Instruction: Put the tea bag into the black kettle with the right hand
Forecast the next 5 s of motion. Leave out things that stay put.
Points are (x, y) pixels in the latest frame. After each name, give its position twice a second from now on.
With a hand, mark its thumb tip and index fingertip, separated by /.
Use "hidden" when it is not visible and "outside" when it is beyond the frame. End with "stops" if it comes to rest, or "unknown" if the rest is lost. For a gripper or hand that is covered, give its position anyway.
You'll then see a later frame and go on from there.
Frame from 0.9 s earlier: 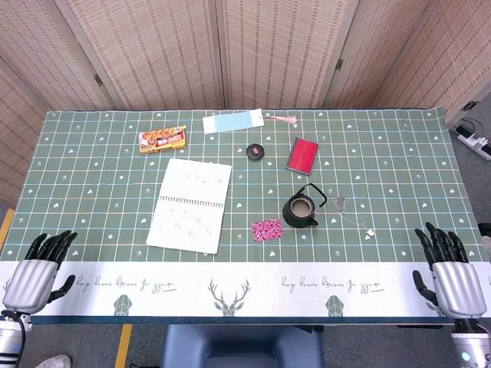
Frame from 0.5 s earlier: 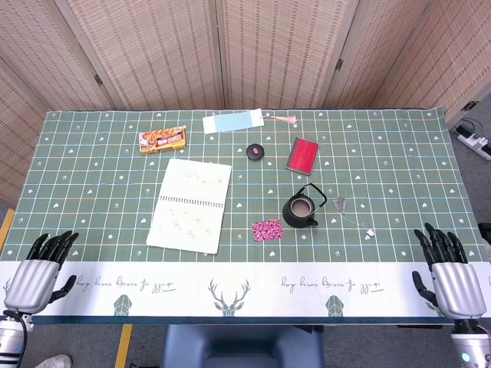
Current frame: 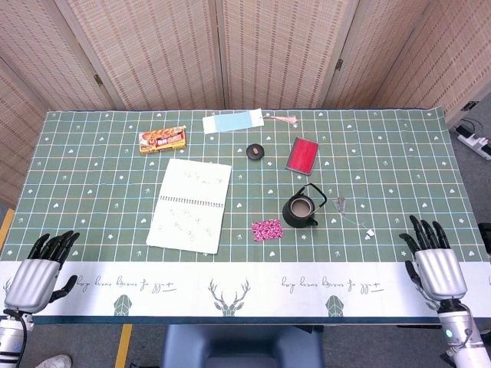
left robot hand: (75, 277)/(79, 233) (74, 276)/(78, 233) (74, 275)/(77, 233) (73, 275)/(76, 232) (73, 275)/(76, 232) (72, 275)/(75, 232) (72, 274)/(74, 231) (71, 273)/(73, 230) (68, 272)/(71, 229) stops
right robot hand: (407, 262)/(400, 235) (395, 251)/(389, 233) (385, 248)/(380, 227) (377, 244)/(371, 222) (374, 242)/(368, 223) (373, 239)/(368, 225) (371, 237)/(366, 226) (371, 236)/(367, 228) (369, 235)/(367, 229) (369, 234)/(368, 229) (359, 222)/(359, 218)

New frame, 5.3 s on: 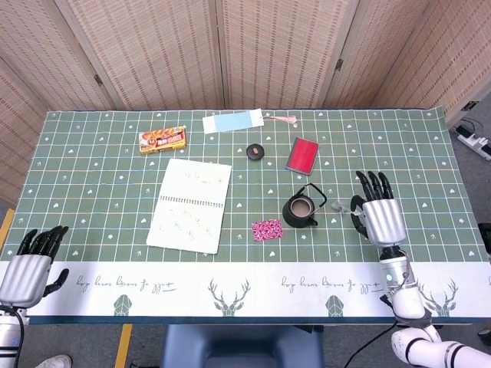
tea bag with string and tag: (339, 206) (327, 222) (319, 195) (306, 206) (301, 202) (300, 206) stops
left robot hand: (67, 269)/(68, 227) (64, 269)/(64, 226) (62, 269)/(61, 226) (62, 269)/(61, 226) (61, 269)/(60, 226) (60, 269)/(58, 225) (59, 269)/(57, 225) stops
right robot hand: (353, 215)/(353, 210) (342, 198)/(342, 194) (329, 186)/(329, 181) (321, 181)/(321, 176) (313, 183)/(312, 177) (308, 190)/(307, 185) (310, 201)/(308, 197) (311, 222)/(308, 218) (311, 238)/(308, 234) (311, 240)/(305, 233) (317, 245)/(301, 220)

